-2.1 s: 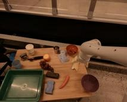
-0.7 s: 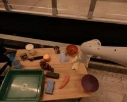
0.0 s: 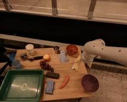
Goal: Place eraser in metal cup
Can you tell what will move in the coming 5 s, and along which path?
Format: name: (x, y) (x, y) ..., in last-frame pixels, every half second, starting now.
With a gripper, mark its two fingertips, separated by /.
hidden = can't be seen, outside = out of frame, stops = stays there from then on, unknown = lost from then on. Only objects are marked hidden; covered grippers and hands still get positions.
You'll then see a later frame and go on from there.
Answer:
robot's right gripper: (76, 62)/(90, 66) (70, 62)/(83, 64) (56, 66)/(69, 63) (51, 70)/(64, 65) (49, 71)/(61, 66) (50, 72)/(62, 67) (50, 72)/(62, 68) (49, 72)/(60, 67) (47, 73)/(57, 68) (46, 76)/(57, 70) (47, 77)/(57, 71)

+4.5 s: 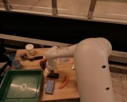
black eraser: (53, 75) (54, 76) (54, 76) (55, 77) (64, 70) (70, 57) (72, 50) (72, 48) (69, 47) (65, 45) (60, 44)
robot's right gripper: (46, 76)/(57, 70) (47, 77)/(57, 71) (48, 76)/(55, 72) (53, 74)/(53, 73) (62, 67)/(62, 67) (68, 53)/(69, 53) (72, 44)/(72, 44) (72, 44)/(73, 44) (70, 42)/(70, 42) (64, 41)/(65, 41) (60, 39)/(60, 39)

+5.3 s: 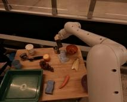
black eraser: (59, 43) (58, 43) (58, 44) (57, 44) (55, 44) (56, 45) (56, 45) (56, 45) (56, 45) (56, 46) (56, 47)
robot's right gripper: (59, 39)/(59, 38) (59, 39)/(59, 38) (57, 39)/(58, 39) (56, 39)/(57, 39) (55, 39)/(55, 39) (55, 39)/(55, 39) (56, 40)/(56, 40) (57, 41)/(57, 41) (56, 40)/(57, 40) (56, 41)/(56, 41) (55, 43)/(57, 42)

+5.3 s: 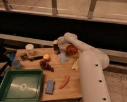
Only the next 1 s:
robot's right gripper: (54, 43)/(59, 43) (53, 42)/(60, 42) (52, 42)/(61, 42)

